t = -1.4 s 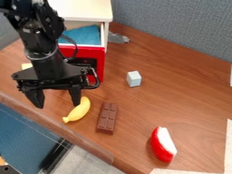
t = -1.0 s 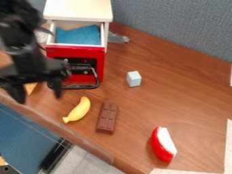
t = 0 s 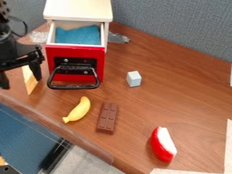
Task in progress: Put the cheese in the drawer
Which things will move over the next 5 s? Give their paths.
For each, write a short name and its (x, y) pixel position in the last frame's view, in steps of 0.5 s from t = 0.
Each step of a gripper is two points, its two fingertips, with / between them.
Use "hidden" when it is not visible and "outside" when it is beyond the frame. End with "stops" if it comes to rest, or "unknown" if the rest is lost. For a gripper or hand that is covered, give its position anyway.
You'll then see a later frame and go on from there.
yellow cheese wedge: (32, 77) (32, 77) (29, 77) (23, 67) (22, 51) (50, 34) (72, 14) (73, 7) (77, 14) (79, 20) (80, 24)
black robot gripper: (7, 89)/(39, 80) (13, 84)/(42, 76) (19, 84)/(41, 78) (14, 75)/(34, 69) (13, 59)/(33, 53) (40, 40)/(60, 39) (63, 20)/(81, 19) (64, 10)/(79, 12) (66, 12)/(82, 17) (68, 15)/(82, 23) (69, 19)/(82, 28)

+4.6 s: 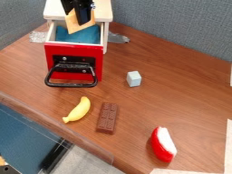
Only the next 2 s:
yellow cheese wedge: (80, 21) (80, 25) (76, 30) (76, 41) (75, 43)
black robot gripper: (68, 15)/(82, 25) (68, 20)/(82, 29) (66, 25)/(79, 34) (62, 31)/(77, 42) (54, 25)/(71, 36)

